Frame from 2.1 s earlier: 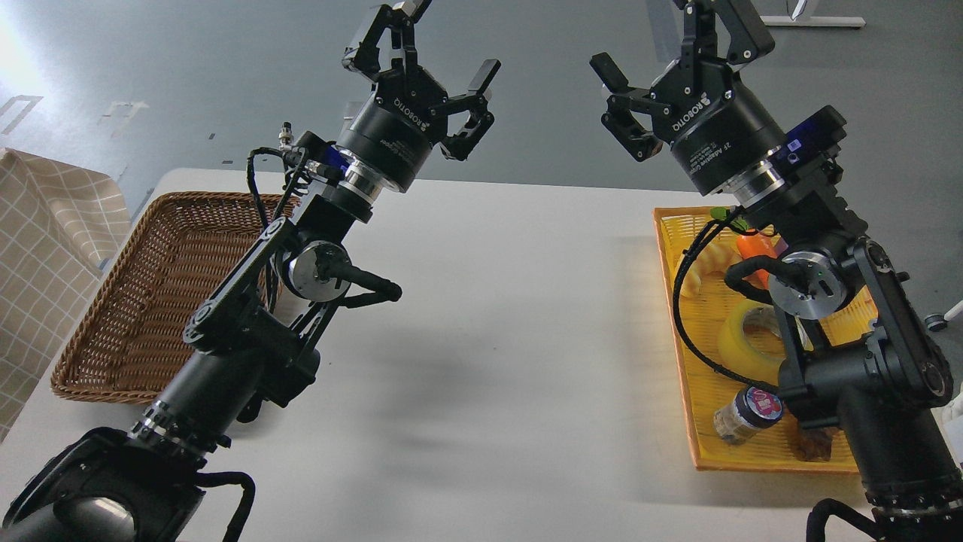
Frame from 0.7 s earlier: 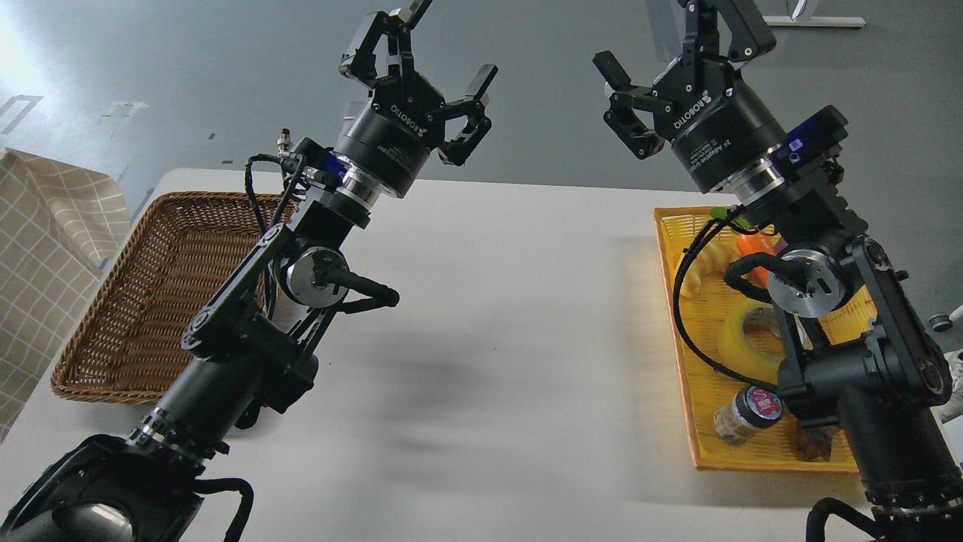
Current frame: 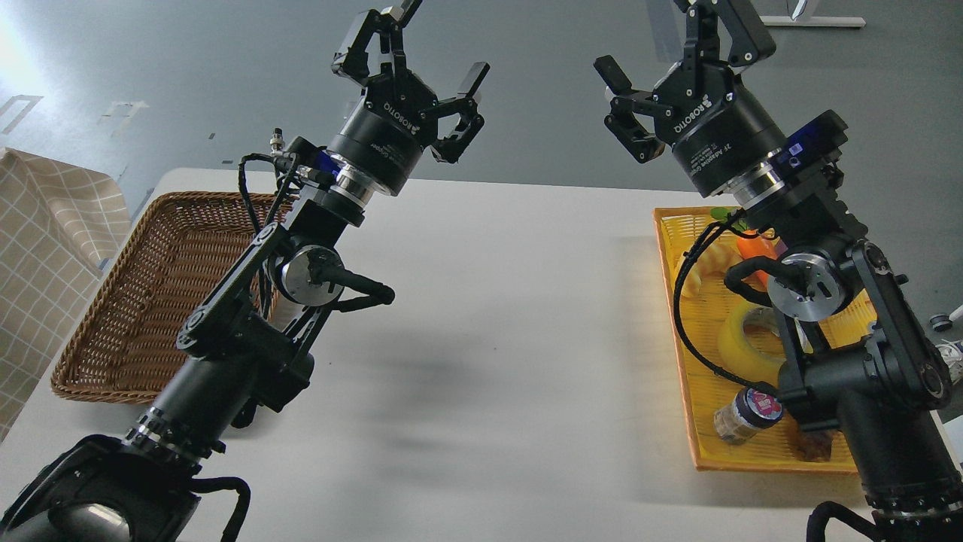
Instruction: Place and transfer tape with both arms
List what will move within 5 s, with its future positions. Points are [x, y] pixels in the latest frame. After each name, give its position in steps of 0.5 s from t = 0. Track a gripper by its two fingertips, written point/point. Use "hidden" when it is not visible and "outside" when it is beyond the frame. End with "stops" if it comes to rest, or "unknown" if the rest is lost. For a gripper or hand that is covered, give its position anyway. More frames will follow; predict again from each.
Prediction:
robot's left gripper: outside/[478, 60] outside/[478, 60] outside/[475, 63] [412, 6]/[472, 69] [413, 9]/[472, 71] [411, 14]/[471, 75] [411, 16]/[470, 77] [412, 27]/[471, 88] [410, 32]/[468, 92] [409, 37]/[467, 96] [409, 41]/[466, 100]
robot's right gripper: outside/[604, 53] outside/[605, 54] outside/[622, 50] outside/[709, 47] [844, 13]/[831, 77] [855, 115]/[888, 137] [923, 99]/[961, 121] [868, 198]/[925, 212] [809, 260]/[869, 262] [786, 297]/[844, 302] [779, 318]/[835, 320]

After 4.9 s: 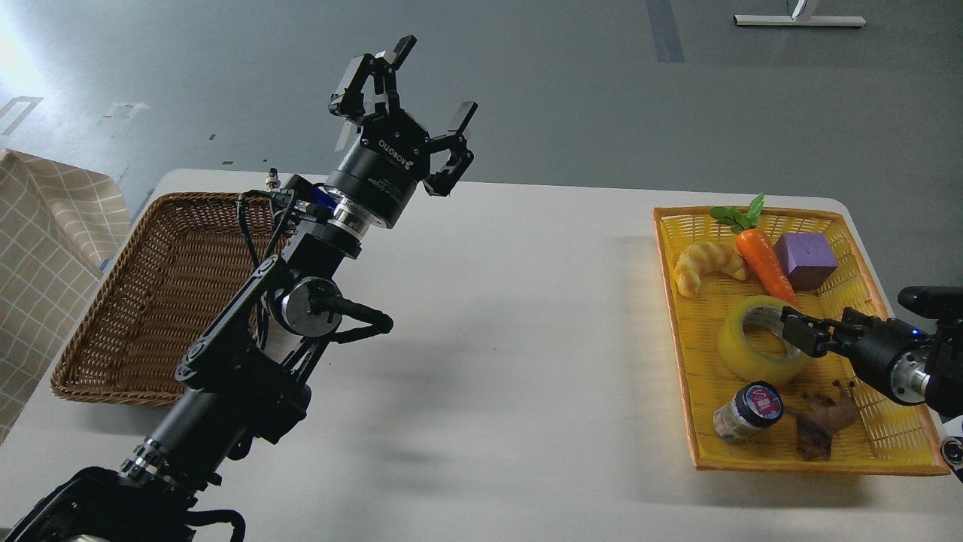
yellow tape roll: [767, 340] [767, 340] [767, 340] [776, 330] [789, 317] [801, 296] [818, 222] [764, 122] [642, 165] [526, 226] [507, 276]
robot's left gripper: [408, 41]/[466, 100] [408, 41]/[465, 100] [407, 41]/[464, 100] [407, 47]/[464, 105] [407, 48]/[464, 106] [408, 47]/[466, 105] [410, 48]/[467, 106] [410, 41]/[468, 100] [406, 38]/[463, 97] [398, 37]/[456, 96] [375, 32]/[435, 91]
robot's right gripper: [783, 311]/[839, 313] [771, 328]/[819, 329] [780, 334]/[805, 333] [785, 336]/[797, 336] [800, 332]/[812, 332] [827, 288]/[837, 288] [845, 205]/[856, 205] [798, 111]/[806, 111] [660, 158]/[666, 158] [549, 211]/[556, 209] [523, 267]/[529, 265]

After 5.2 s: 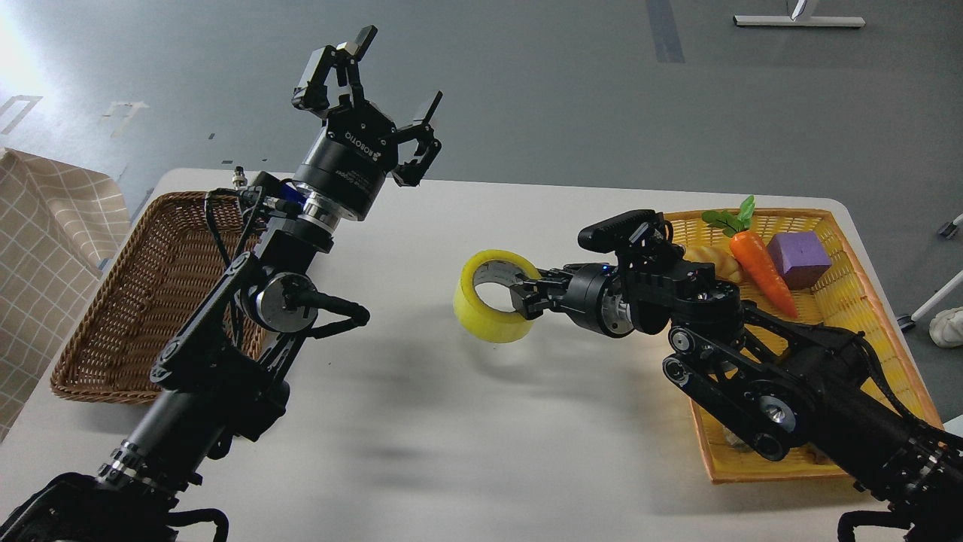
yellow tape roll: [500, 297] [491, 310] [490, 322] stops
robot's left gripper: [370, 30]/[431, 88] [359, 34]/[421, 91] [354, 33]/[417, 90] [343, 31]/[405, 88] [343, 27]/[403, 86] [346, 2]/[406, 65] outside/[417, 56] outside/[394, 41] outside/[378, 48] [452, 77]/[425, 99] [474, 159]/[423, 148]
robot's right gripper: [518, 276]/[525, 274] [498, 303]/[504, 300] [493, 305]/[526, 294] [534, 195]/[585, 197] [552, 28]/[586, 70] outside outside outside/[731, 10] outside/[681, 25] outside/[674, 34] outside/[687, 19]

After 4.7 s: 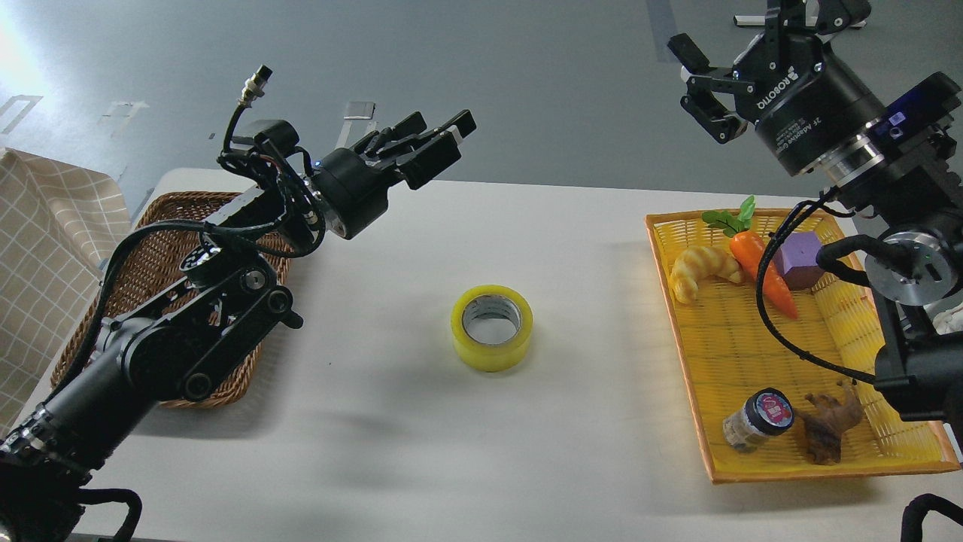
robot's left gripper: [468, 120]/[422, 121] [477, 207]/[426, 191] [505, 262]/[456, 239] [518, 264]/[469, 252] [502, 283]/[453, 266] [503, 291]/[455, 271] [489, 294]/[441, 275] [498, 310]/[451, 288] [499, 315]/[457, 294] [488, 307]/[474, 300] [491, 301]/[487, 299]
robot's right gripper: outside/[678, 32] outside/[691, 15] outside outside/[708, 9] outside/[717, 6] outside/[720, 12] outside/[727, 27] outside/[730, 36] outside/[731, 42] outside/[735, 49] outside/[743, 60]

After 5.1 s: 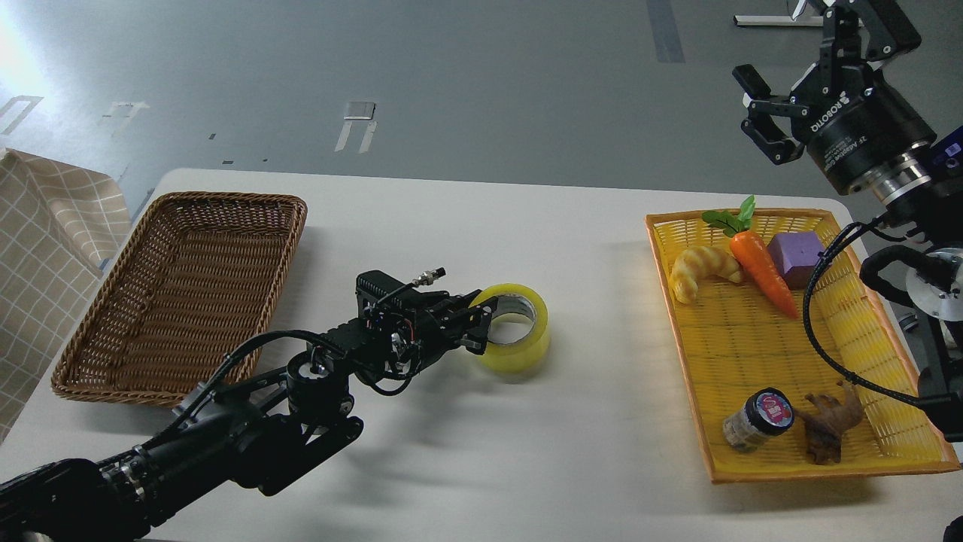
yellow tape roll: [507, 328] [500, 293] [452, 241] [363, 203] [258, 212] [199, 246] [180, 272] [188, 282] [190, 282] [190, 282] hidden
robot's left gripper: [492, 301]/[487, 299] [496, 269]/[491, 267] [436, 210]/[430, 206] [326, 162]/[319, 158] [234, 188]/[226, 184] [165, 219]/[156, 216] [158, 249]/[143, 244] [172, 264]/[137, 253] [165, 205]/[106, 197] [231, 98]/[199, 124] [382, 29]/[373, 73]
robot's right gripper: outside/[743, 62] outside/[742, 71] outside/[742, 66] outside/[744, 64] outside/[738, 74] outside/[733, 78] [790, 8]/[733, 86] [793, 18]/[736, 94] [790, 23]/[733, 98] [791, 25]/[735, 100] [787, 33]/[732, 107]

